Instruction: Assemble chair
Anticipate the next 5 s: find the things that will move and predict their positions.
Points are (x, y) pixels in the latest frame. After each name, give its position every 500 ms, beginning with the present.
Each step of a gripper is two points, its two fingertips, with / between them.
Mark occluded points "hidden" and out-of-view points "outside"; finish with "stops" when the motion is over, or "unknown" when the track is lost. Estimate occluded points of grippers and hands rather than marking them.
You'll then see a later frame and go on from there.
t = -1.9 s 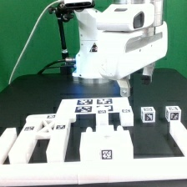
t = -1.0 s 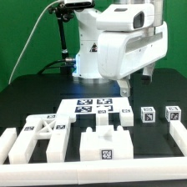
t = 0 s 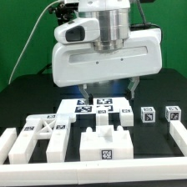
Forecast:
white chair seat: (106, 145) (106, 145) (106, 145) (106, 145) (114, 144) (124, 145) (134, 147) (155, 150) (159, 150) (161, 150) (161, 150)
gripper: (92, 104)/(125, 99) (81, 128)/(115, 125) (77, 143)/(110, 140) (76, 146)/(109, 143) (88, 145)/(97, 144) (92, 145)/(94, 144) (95, 145)/(97, 145) (133, 153)/(134, 152) (132, 152)/(134, 152) (118, 153)/(149, 152) (116, 153)/(151, 152)

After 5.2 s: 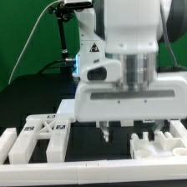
white chair leg: (126, 115) (126, 115) (126, 115) (126, 115) (126, 115) (126, 115) (126, 115) (128, 115) (131, 115) (132, 110) (136, 91)
gripper: (114, 146)/(149, 145) (109, 113)/(142, 110) (110, 110)/(142, 108) (113, 107)/(142, 107) (113, 112)/(141, 113) (112, 114)/(140, 114) (119, 116)/(146, 116) (124, 116)/(144, 116) (128, 116)/(140, 116) (128, 116)/(140, 116) (132, 86)/(145, 86)

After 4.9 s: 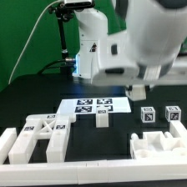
white chair leg: (135, 91) (140, 92) (161, 79) (173, 89) (182, 97) (179, 112) (181, 122) (182, 129) (183, 133) (182, 135) (181, 136)
gripper: (131, 92)/(144, 92) (137, 90)/(151, 89) (155, 66)/(172, 64) (170, 71)/outside (176, 72)/outside (169, 93)/(185, 90) (174, 100)/outside (175, 108)/outside (175, 114)/outside (175, 116)/outside (165, 118)/outside

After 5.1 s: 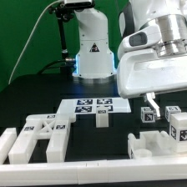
gripper: (165, 118)/outside (166, 120)/outside (164, 127)/outside (164, 126)/outside (173, 124)/outside (174, 124)/outside (176, 123)/outside (167, 127)/outside (165, 131)/outside (175, 130)/outside (173, 130)/outside

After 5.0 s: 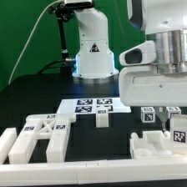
gripper: (173, 130)/outside (176, 128)/outside (165, 130)/outside (161, 132)/outside (175, 132)/outside (175, 131)/outside (175, 128)/outside (174, 128)/outside (163, 131)/outside (164, 134)/outside (171, 133)/outside

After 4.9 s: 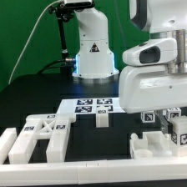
white chair seat: (161, 150) (161, 150) (161, 150) (160, 149) (160, 149) (160, 149) (160, 149) (151, 148) (148, 147) stops
white chair leg: (182, 138) (182, 139) (181, 138) (181, 138) (181, 138) (181, 139) (181, 139) (170, 139) (166, 139) stops
gripper: (170, 133)/outside (173, 131)/outside (177, 128)/outside (181, 127)/outside (166, 127)/outside (159, 131)/outside (169, 132)/outside (161, 131)/(178, 133) (159, 130)/(176, 131) (145, 97)/(184, 97) (144, 100)/(184, 99)

